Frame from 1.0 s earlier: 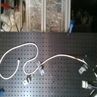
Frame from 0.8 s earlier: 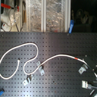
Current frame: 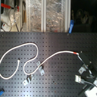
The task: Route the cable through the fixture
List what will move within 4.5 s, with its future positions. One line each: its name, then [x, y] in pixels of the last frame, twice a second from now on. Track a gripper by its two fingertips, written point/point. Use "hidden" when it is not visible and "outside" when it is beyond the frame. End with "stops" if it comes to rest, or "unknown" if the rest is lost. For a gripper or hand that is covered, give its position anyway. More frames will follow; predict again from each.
white cable with red band: [40, 60] [40, 60] [40, 59] [40, 59] [40, 58] [39, 57] [39, 57] [39, 57] stops
robot gripper: [88, 77]/[90, 76] [84, 74]/[86, 73] [84, 73]/[86, 72] [83, 68]/[85, 68] [82, 65]/[84, 64] [79, 64]/[82, 64] [78, 66]/[80, 65] [78, 66]/[80, 66] [78, 66]/[80, 65] [76, 64]/[79, 63]

